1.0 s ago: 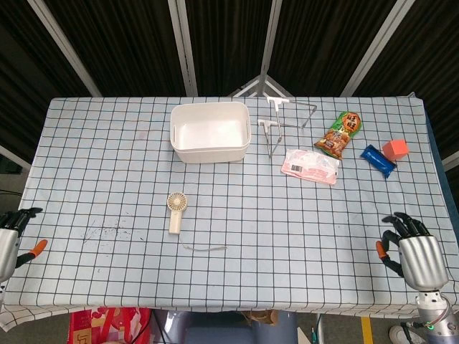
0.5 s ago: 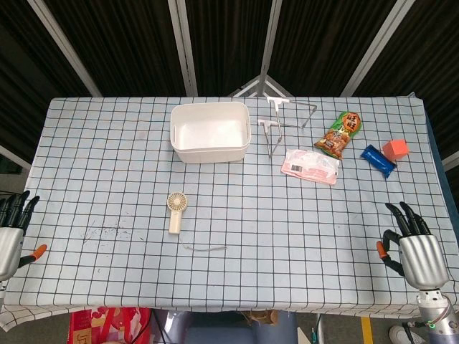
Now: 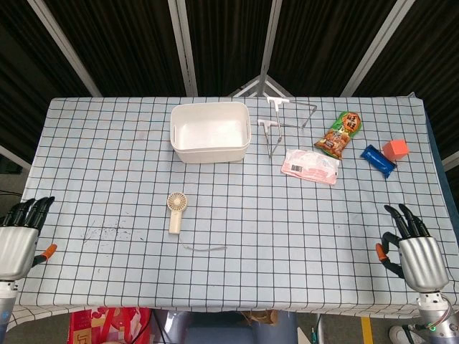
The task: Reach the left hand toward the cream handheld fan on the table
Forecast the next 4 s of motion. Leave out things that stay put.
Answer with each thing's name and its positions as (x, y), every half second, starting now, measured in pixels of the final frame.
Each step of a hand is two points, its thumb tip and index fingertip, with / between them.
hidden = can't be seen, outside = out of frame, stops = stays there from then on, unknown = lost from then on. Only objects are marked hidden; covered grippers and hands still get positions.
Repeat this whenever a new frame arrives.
left robot hand: (55, 245)/(54, 197) (100, 239)/(113, 206) (151, 242)/(165, 211) (164, 241)/(176, 210) (164, 242)/(178, 213) (167, 243)/(179, 213) (164, 242)/(177, 213) stops
right robot hand: (378, 244)/(384, 206) (372, 244)/(377, 206) stops

